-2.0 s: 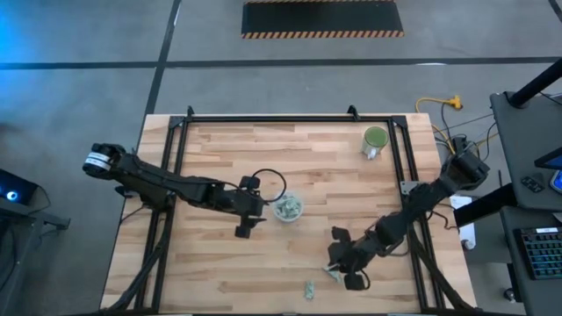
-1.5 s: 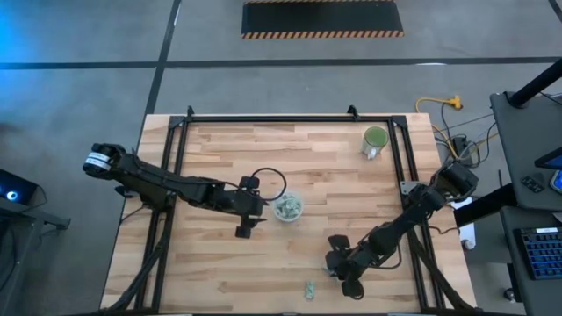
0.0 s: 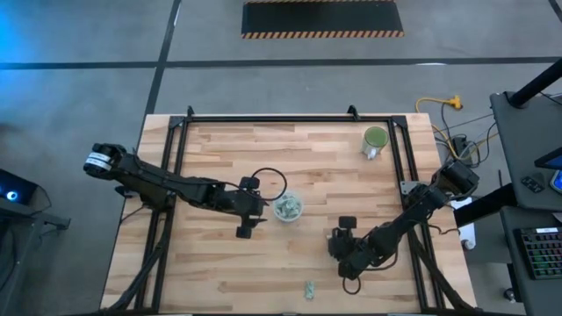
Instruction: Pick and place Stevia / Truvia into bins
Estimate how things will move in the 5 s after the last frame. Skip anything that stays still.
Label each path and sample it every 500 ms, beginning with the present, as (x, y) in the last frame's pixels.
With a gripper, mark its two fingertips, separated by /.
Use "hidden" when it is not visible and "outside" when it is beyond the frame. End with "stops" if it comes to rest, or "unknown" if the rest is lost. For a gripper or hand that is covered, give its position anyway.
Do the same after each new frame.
green sweetener packet: (334, 243) (334, 242) (335, 241) (335, 241) (313, 220) (291, 206) stops
robot's left gripper: (268, 205)/(267, 218) (268, 205)/(267, 218) (268, 205)/(267, 218) (268, 205)/(267, 218) (268, 205)/(267, 218) (257, 197)/(256, 210) (249, 184)/(250, 196) stops
robot's right gripper: (331, 248)/(332, 240) (333, 246)/(334, 239) (334, 244)/(334, 243) (333, 243)/(333, 243) (319, 218)/(319, 218) (294, 207)/(294, 207) (288, 210)/(288, 210) (287, 213)/(287, 213) (286, 216)/(285, 210) (297, 223)/(295, 215) (324, 242)/(323, 236)

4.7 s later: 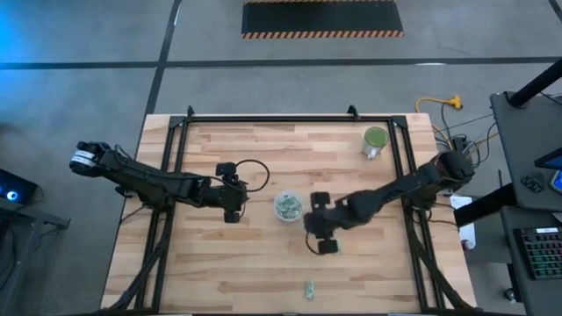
green sweetener packet: (337, 247) hidden hidden hidden hidden hidden hidden hidden hidden (313, 219) (301, 204)
robot's right gripper: (309, 229)/(308, 222) (330, 247)/(330, 241) (336, 246)/(336, 241) (335, 243)/(335, 241) (329, 241)/(329, 241) (336, 239)/(336, 235) (334, 243)/(337, 233) (335, 240)/(336, 236) (336, 237)/(336, 237) (323, 226)/(323, 226) (303, 193)/(303, 193)

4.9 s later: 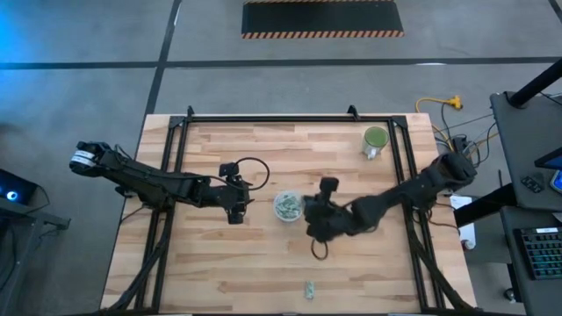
green sweetener packet: (304, 205) (291, 203) stops
green sweetener packet: (309, 290) (309, 290) (309, 290) (309, 290) (309, 290) (309, 290) (309, 290) (309, 288) (309, 283) (310, 265) (298, 216)
robot's left gripper: (252, 185)/(254, 197) (252, 185)/(254, 197) (252, 185)/(254, 197) (252, 185)/(254, 197) (261, 198)/(260, 211) (270, 216)/(267, 229) stops
robot's right gripper: (306, 197)/(306, 197) (295, 195)/(295, 195) (297, 198)/(297, 198) (296, 202)/(297, 195) (318, 213)/(319, 205) (319, 258)/(317, 251) (313, 283)/(310, 276) (311, 289)/(308, 283) (311, 278)/(309, 274) (313, 267)/(313, 267) (303, 211)/(303, 211)

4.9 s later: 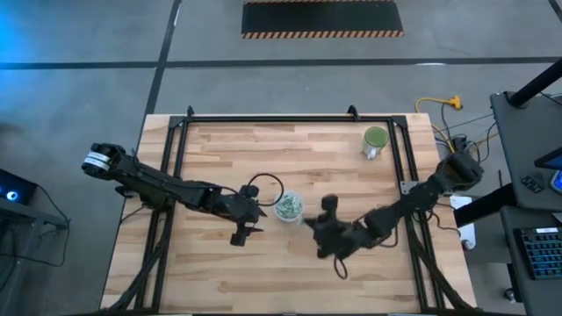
green sweetener packet: (301, 220) (287, 200) stops
robot's left gripper: (266, 216)/(263, 229) (261, 210)/(260, 222) (258, 202)/(257, 215) (258, 199)/(257, 212) (250, 173)/(254, 185) (247, 165)/(249, 177) (233, 161)/(236, 173) (224, 166)/(226, 178) stops
robot's right gripper: (305, 222)/(305, 222) (291, 200)/(291, 200) (290, 205)/(290, 204) (291, 203)/(291, 196) (303, 199)/(303, 193) (330, 183)/(330, 178) (343, 177)/(344, 172) (345, 178)/(346, 173) (354, 177)/(355, 173) (361, 185)/(361, 180) (358, 189)/(358, 184)

